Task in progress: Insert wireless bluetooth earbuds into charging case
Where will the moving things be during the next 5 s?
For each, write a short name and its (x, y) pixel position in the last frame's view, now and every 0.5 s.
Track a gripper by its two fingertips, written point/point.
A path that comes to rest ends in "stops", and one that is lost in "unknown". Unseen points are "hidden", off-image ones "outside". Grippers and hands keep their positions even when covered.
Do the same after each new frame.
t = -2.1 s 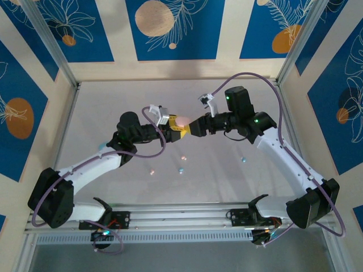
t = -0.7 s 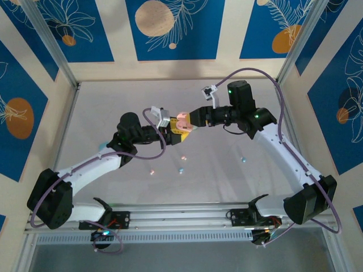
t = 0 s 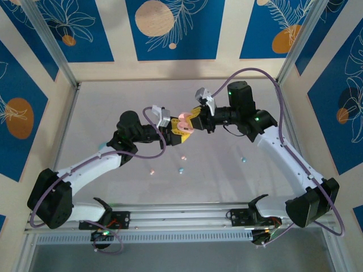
pink charging case: (185, 123) (186, 125) (187, 124) (186, 123) (181, 121) (175, 119) (170, 119) stops
robot's left gripper: (188, 126)/(189, 132) (189, 126)/(191, 134) (190, 124)/(191, 134) (190, 126)/(191, 132) (186, 121)/(188, 128) (176, 119)/(179, 126) (170, 119)/(174, 126) stops
robot's right gripper: (189, 114)/(190, 112) (189, 115)/(190, 113) (189, 115)/(190, 113) (190, 114)/(191, 112) (204, 106)/(214, 101) (209, 135)/(215, 138) (186, 143)/(192, 144) (181, 148)/(186, 148) (182, 154)/(187, 154) (183, 159)/(188, 159) (183, 150)/(188, 150)

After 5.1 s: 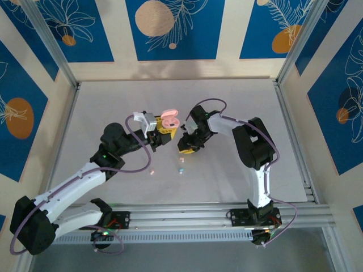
pink earbud: (182, 160) (181, 162) (180, 162) (181, 162) (201, 156) (199, 159) (197, 159) (202, 144) hidden hidden hidden
robot's left gripper: (171, 120)/(175, 127) (171, 120)/(175, 127) (171, 120)/(175, 127) (171, 120)/(175, 127) (171, 120)/(175, 127) (170, 120)/(174, 126) (170, 120)/(174, 127) (169, 120)/(174, 126) (165, 117)/(170, 122) (164, 116)/(169, 121) (167, 118)/(172, 123)
robot's right gripper: (182, 150)/(187, 151) (181, 157)/(186, 157) (180, 159)/(184, 158) (183, 156)/(186, 156) (203, 150)/(207, 150) (201, 153)/(205, 152) (199, 154)/(203, 153) (204, 140)/(208, 139) (215, 132)/(219, 132) (219, 132)/(222, 132) (213, 116)/(217, 116)

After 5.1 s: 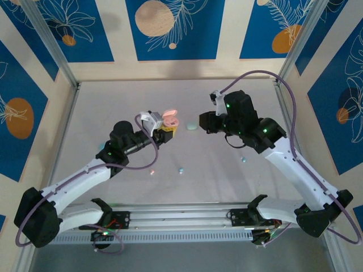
pink charging case: (170, 119) (178, 123) (179, 123) (179, 122) (179, 123) (179, 123) (179, 124) (178, 122) (165, 119) (155, 119) (153, 121)
pink earbud: hidden hidden hidden hidden hidden hidden hidden (181, 125) (170, 121) (160, 121) (158, 122)
robot's left gripper: (170, 120)/(175, 126) (179, 124)/(182, 131) (180, 125)/(183, 131) (180, 124)/(183, 130) (180, 124)/(183, 131) (180, 125)/(183, 131) (180, 125)/(183, 131) (179, 123)/(182, 129) (165, 119)/(169, 126) (154, 120)/(159, 127) (153, 121)/(158, 128)
robot's right gripper: (205, 113)/(209, 112) (188, 118)/(191, 117) (186, 117)/(189, 116) (186, 118)/(189, 116) (185, 118)/(188, 117) (185, 120)/(189, 118) (184, 121)/(190, 118) (202, 112)/(210, 109) (196, 132)/(202, 134) (157, 157)/(163, 157) (152, 165)/(158, 165)

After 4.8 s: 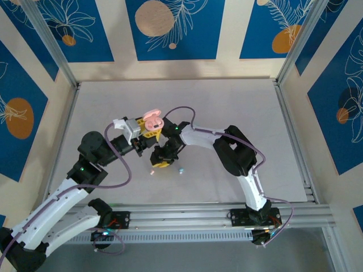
pink charging case: (153, 121) (154, 121) (155, 120) (157, 120) (158, 120) (158, 120) (160, 120) (165, 121) (171, 122) stops
pink earbud: (158, 122) (158, 122) (160, 122) (162, 122) (163, 122) (163, 122) (164, 122) (169, 123) (175, 125) hidden hidden
pink earbud: (152, 172) (152, 172) (158, 168) (163, 164) (170, 161) (173, 161) (175, 159) (183, 136) (182, 124) (174, 124) hidden
robot's left gripper: (153, 121)/(158, 128) (153, 121)/(159, 128) (155, 121)/(160, 128) (156, 121)/(161, 128) (158, 121)/(163, 127) (158, 121)/(163, 127) (158, 121)/(163, 127) (165, 122)/(170, 128) (172, 123)/(176, 129) stops
robot's right gripper: (155, 163)/(161, 163) (152, 168)/(158, 167) (151, 168)/(155, 167) (157, 166)/(159, 166) (176, 154)/(179, 153) (175, 156)/(178, 156) (175, 156)/(178, 155) (192, 124)/(195, 125) (185, 116)/(188, 115) (176, 118)/(180, 117) (173, 118)/(176, 118)

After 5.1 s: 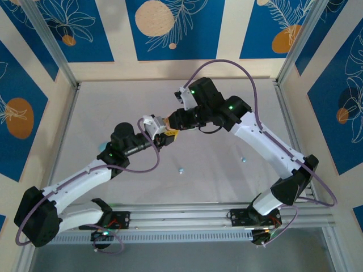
pink charging case: (172, 122) (172, 123) (172, 124) (174, 126) (177, 130) (179, 129) (179, 126) (179, 124) (179, 123) (188, 127) (197, 131)
robot's left gripper: (173, 123)/(177, 129) (173, 124)/(177, 130) (173, 124)/(177, 130) (174, 125)/(178, 131) (178, 130)/(181, 137) (178, 127)/(181, 134) (180, 124)/(183, 130) (180, 122)/(183, 128) (180, 121)/(184, 128) (180, 121)/(184, 130) (177, 121)/(186, 135)
robot's right gripper: (173, 118)/(176, 118) (172, 120)/(177, 119) (172, 119)/(178, 118) (184, 114)/(190, 113) (184, 107)/(192, 109) (178, 117)/(185, 119) (179, 121)/(184, 124) (180, 120)/(181, 122) (180, 119)/(182, 120) (181, 119)/(182, 121) (193, 114)/(194, 117)

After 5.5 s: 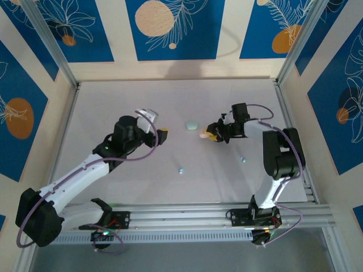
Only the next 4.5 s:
blue charging case: hidden hidden (105, 148) (105, 148) (105, 148) (105, 148) hidden hidden hidden (132, 139)
robot's left gripper: (150, 121)/(165, 129) (118, 130)/(135, 127) (101, 141)/(119, 131) (91, 151)/(107, 138) (95, 152)/(110, 141) (97, 150)/(111, 144) (108, 148)/(120, 144) (157, 150)/(168, 152) (158, 149)/(172, 152) (118, 138)/(137, 136)
robot's right gripper: (209, 131)/(212, 134) (206, 131)/(209, 133) (208, 130)/(215, 134) (211, 122)/(221, 126) (212, 120)/(222, 124) (211, 123)/(221, 127) (212, 124)/(222, 128) (214, 132)/(224, 136) (211, 130)/(221, 133) (190, 132)/(201, 132)

